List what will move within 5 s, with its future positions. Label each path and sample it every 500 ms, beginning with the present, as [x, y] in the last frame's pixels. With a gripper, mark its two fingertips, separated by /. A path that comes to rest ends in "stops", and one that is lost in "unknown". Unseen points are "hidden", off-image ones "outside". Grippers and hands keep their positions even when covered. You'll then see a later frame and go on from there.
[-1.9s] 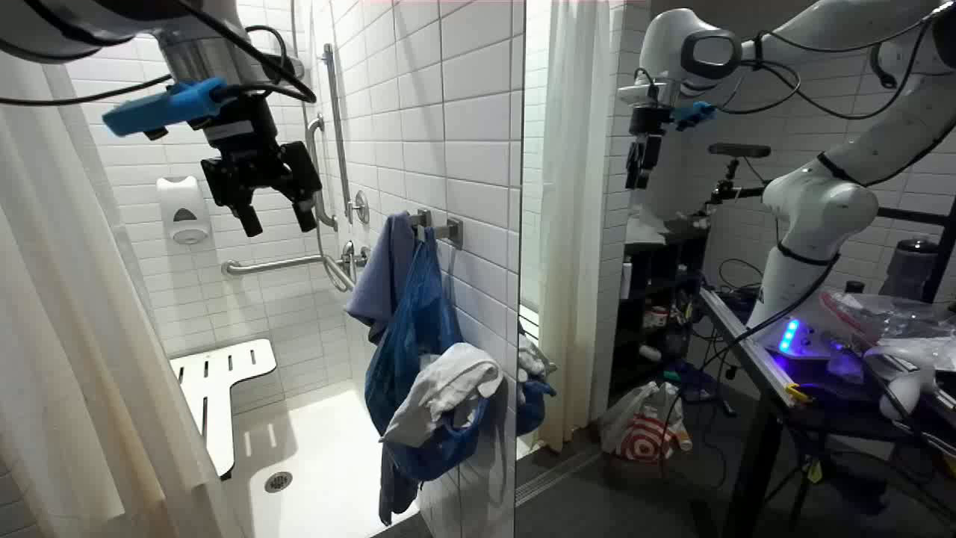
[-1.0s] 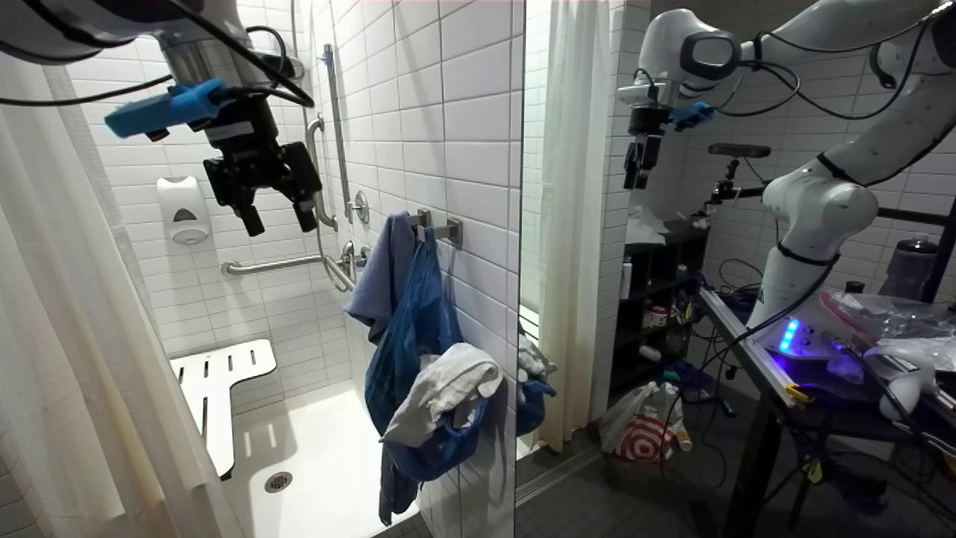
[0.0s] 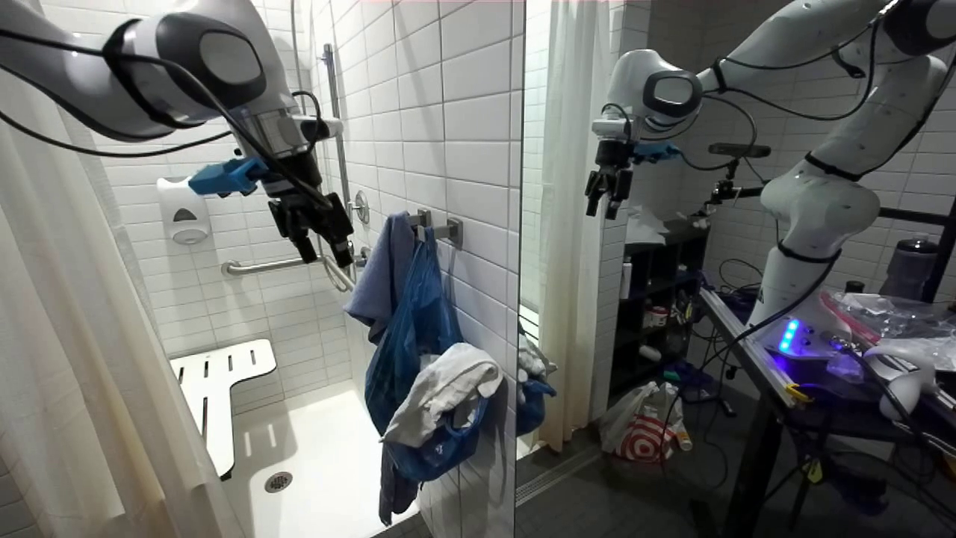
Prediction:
gripper: [348, 269]/[315, 265] [355, 289]/[325, 289] [361, 302]/[336, 305] [372, 308]/[350, 305] [375, 309]/[355, 302] [393, 325]/[375, 316] [410, 338]/[394, 327] [421, 347]/[407, 334] [432, 341]/[421, 327] [437, 351]/[428, 337] [441, 360]/[434, 346]

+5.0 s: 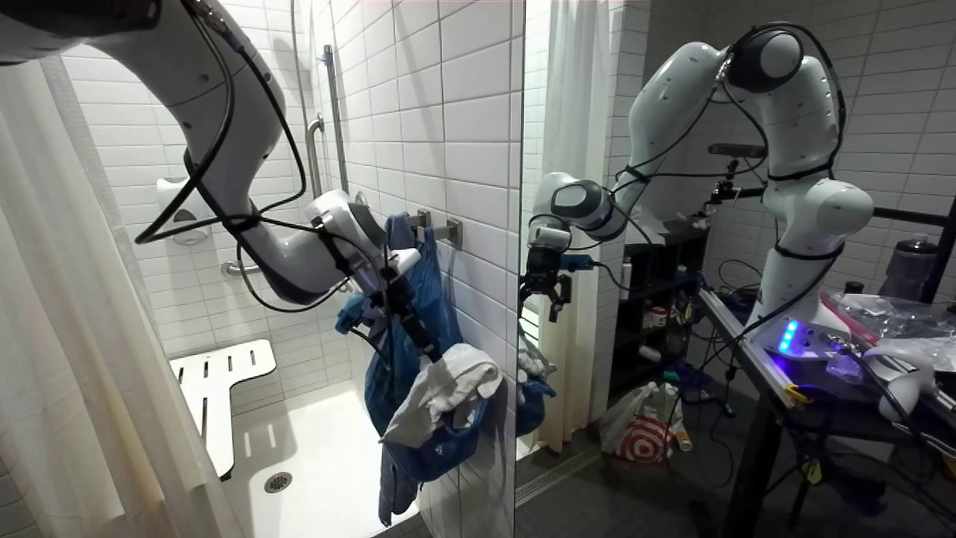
gripper: [441, 360]/[434, 346] [438, 372]/[434, 356] [439, 386]/[437, 370] [444, 387]/[440, 370] [437, 371]/[431, 353] [436, 376]/[430, 357] [439, 384]/[433, 364] [440, 383]/[437, 373] [441, 375]/[441, 374] [442, 355]/[442, 354] [441, 342]/[441, 341]

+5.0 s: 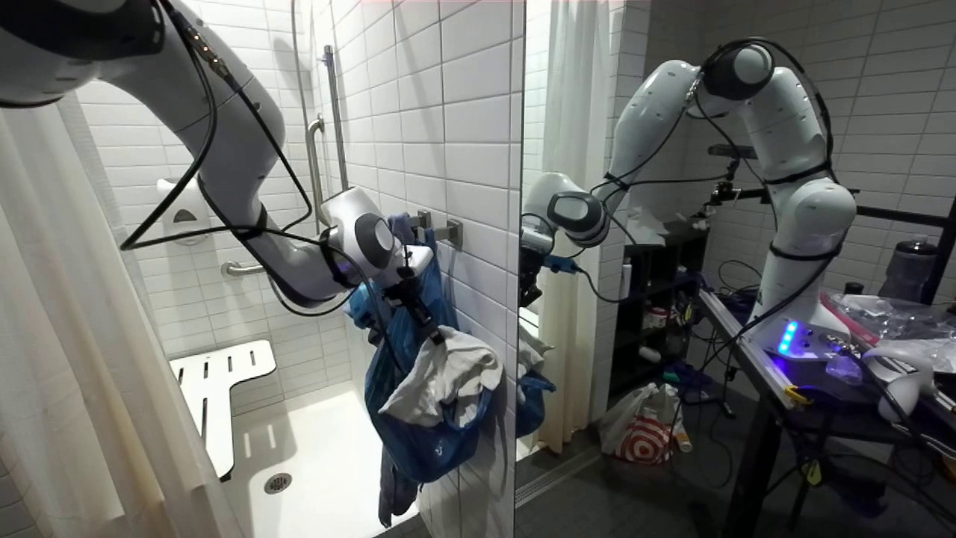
white towel: [444, 377] [439, 364] [436, 348] [432, 331] [426, 313] [410, 288] [416, 269] [433, 265] [451, 274] [470, 284] [485, 253]
gripper: [441, 342]/[441, 341] [433, 325]/[432, 324] [427, 309]/[427, 308] [433, 283]/[432, 282] [418, 250]/[417, 249] [402, 221]/[401, 220] [412, 196]/[411, 195] [428, 183]/[427, 182] [442, 196]/[442, 195] [467, 214]/[468, 212] [487, 187]/[487, 185]

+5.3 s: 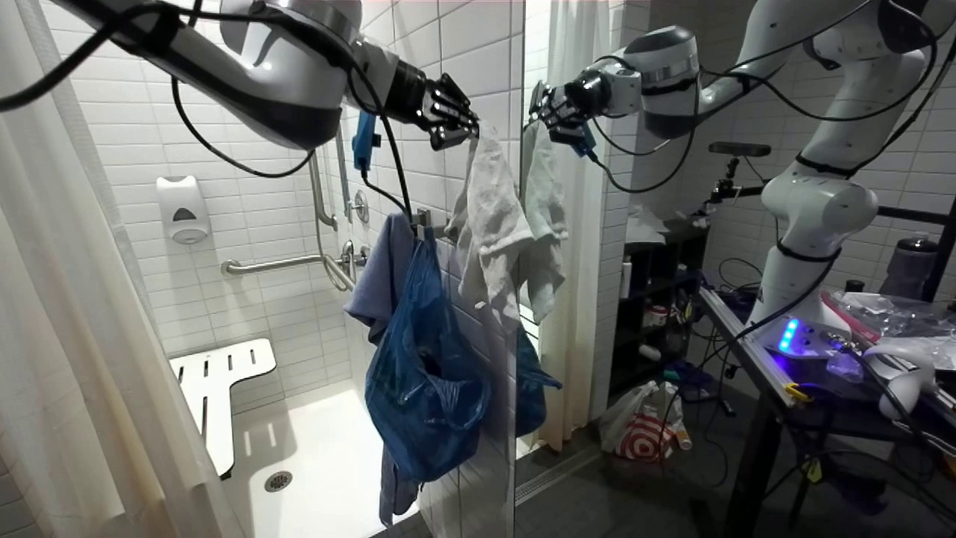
white towel: [493, 218] [489, 156] [485, 136] [476, 181] [464, 236] [451, 253] [447, 245] [454, 215] [459, 206] stops
gripper: [491, 134]/[491, 132] [487, 54]/[486, 52] [480, 13]/[479, 12] [472, 98]/[471, 97] [462, 164]/[461, 162] [438, 201]/[437, 200] [442, 159]/[441, 158] [454, 123]/[453, 121] stops

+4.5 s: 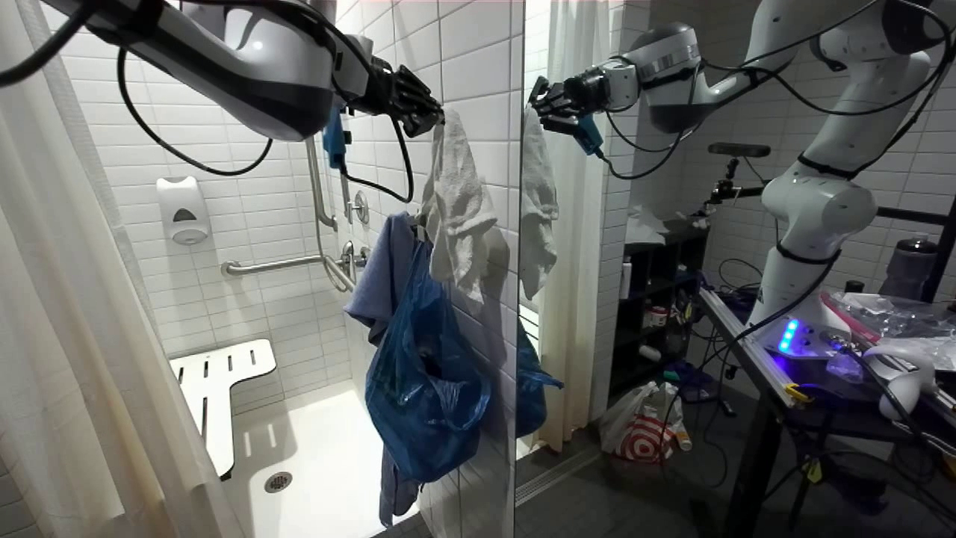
white towel: [459, 206] [459, 206] [459, 183] [460, 149] [455, 154] [460, 175] [461, 166] [461, 155] [464, 143] [475, 124] [466, 123]
gripper: [454, 121]/[454, 119] [454, 121]/[454, 119] [457, 114]/[456, 112] [456, 51]/[455, 50] [446, 66]/[446, 64] [459, 82]/[458, 81] [463, 66]/[463, 65] [467, 51]/[466, 50] [477, 46]/[477, 45] [489, 22]/[489, 20] [475, 21]/[475, 20]

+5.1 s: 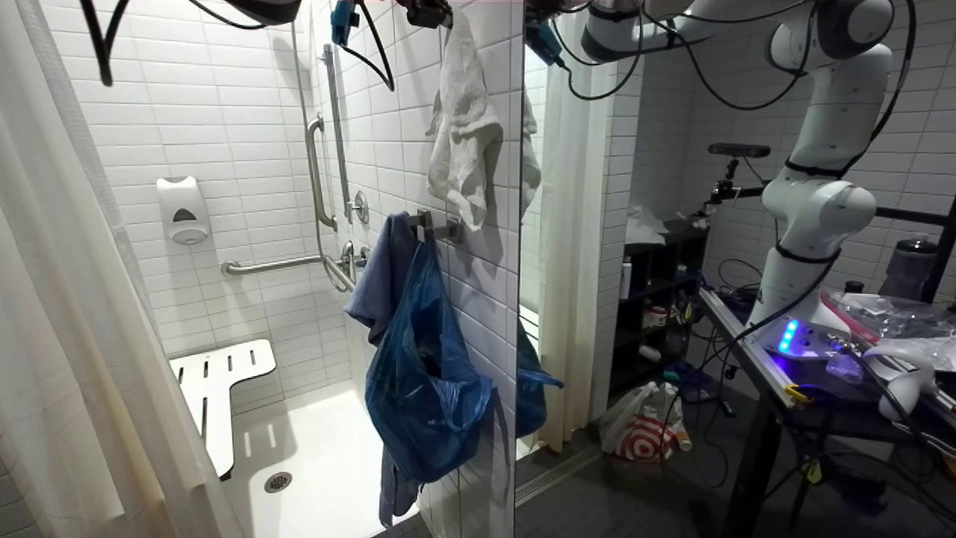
white towel: [463, 124] [443, 124] [438, 117] [447, 104] [457, 85] [467, 67] [468, 50] [459, 42] [447, 37] [438, 43] [436, 46]
gripper: [464, 30]/[464, 28] [436, 39]/[435, 38] [435, 34]/[435, 33] [449, 2]/[449, 1] outside outside outside outside outside outside outside

